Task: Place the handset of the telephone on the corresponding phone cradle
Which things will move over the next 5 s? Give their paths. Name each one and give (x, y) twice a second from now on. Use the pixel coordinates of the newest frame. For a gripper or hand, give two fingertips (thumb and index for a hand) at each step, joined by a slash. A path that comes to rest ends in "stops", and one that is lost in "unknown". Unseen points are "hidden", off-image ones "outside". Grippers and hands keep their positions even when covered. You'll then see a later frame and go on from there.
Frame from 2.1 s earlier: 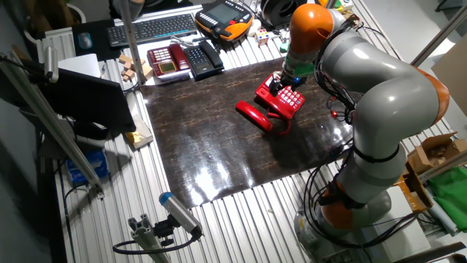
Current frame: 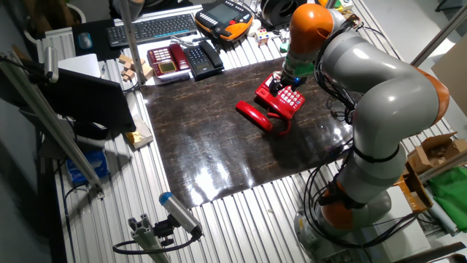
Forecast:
gripper: (274, 95)/(292, 90) (274, 95)/(292, 90) (274, 95)/(292, 90) (276, 96)/(289, 91) (281, 96)/(285, 93) stops

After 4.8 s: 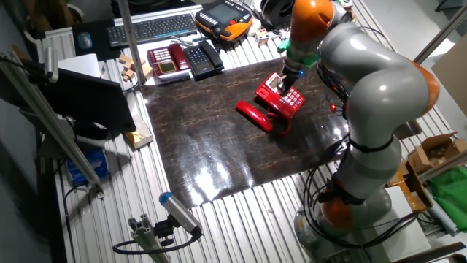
gripper: (282, 95)/(282, 95) (282, 95)/(283, 94) (273, 97)/(280, 91) (262, 102)/(271, 95) (254, 107)/(263, 100) (250, 112)/(259, 104) (248, 114)/(259, 106) (248, 117)/(258, 108) stops

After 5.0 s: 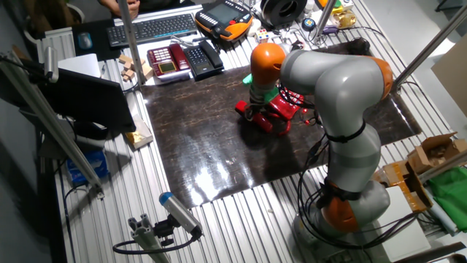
red telephone handset: (254, 116) (258, 111) (265, 106) (269, 105) (273, 105) stops
gripper: (250, 118)/(257, 111) (252, 114)/(259, 107) (261, 106)/(268, 100) (271, 97)/(278, 91) (272, 97)/(279, 91) (273, 99)/(279, 93) (272, 101)/(279, 95) (272, 102)/(279, 96) (271, 102)/(279, 95) (273, 100)/(281, 94) (273, 97)/(280, 92)

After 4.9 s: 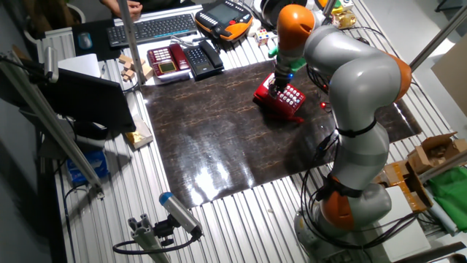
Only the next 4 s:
human hand: (142, 7)/(139, 14) (142, 7)/(139, 14) (142, 7)/(139, 14) (142, 7)/(139, 14) (142, 7)/(139, 14) (142, 7)/(139, 14) (145, 7)/(142, 14) (161, 8)/(160, 15) (170, 9)/(170, 16)

